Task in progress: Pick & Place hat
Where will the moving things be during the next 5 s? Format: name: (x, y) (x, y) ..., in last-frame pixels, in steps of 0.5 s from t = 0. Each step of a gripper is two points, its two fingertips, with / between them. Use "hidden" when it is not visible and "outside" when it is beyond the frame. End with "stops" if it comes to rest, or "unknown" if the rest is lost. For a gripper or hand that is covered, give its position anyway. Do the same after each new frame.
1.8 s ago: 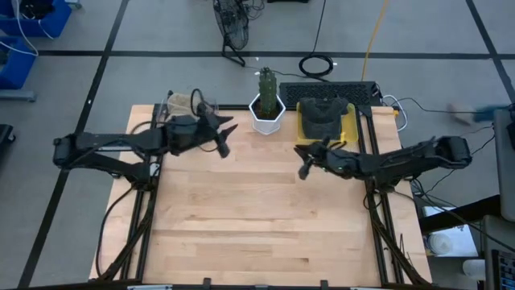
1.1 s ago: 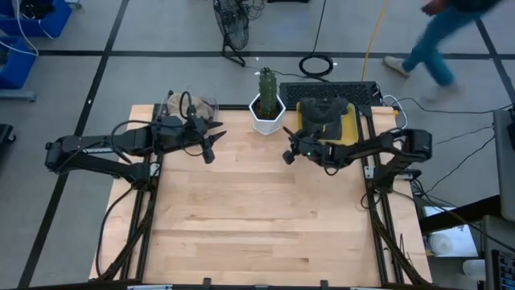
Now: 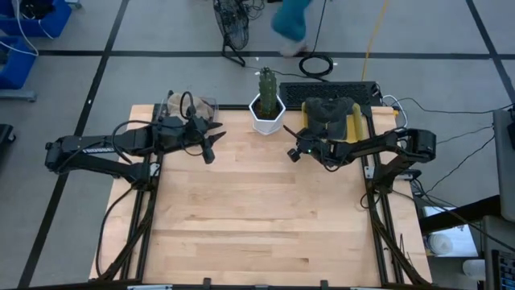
robot's left gripper: (224, 124)/(227, 131) (228, 135)/(230, 142) (232, 148)/(232, 156) (215, 158)/(214, 165) (210, 161)/(209, 168) (212, 166)/(211, 173) (211, 167)/(212, 174) (209, 166)/(210, 173) (204, 167)/(203, 174) stops
robot's right gripper: (297, 134)/(298, 133) (288, 149)/(289, 148) (302, 167)/(303, 165) (314, 168)/(314, 167) (315, 169)/(315, 167) (315, 170)/(315, 169) (315, 171)/(316, 170) (316, 172)/(317, 170) (319, 171)/(319, 169) stops

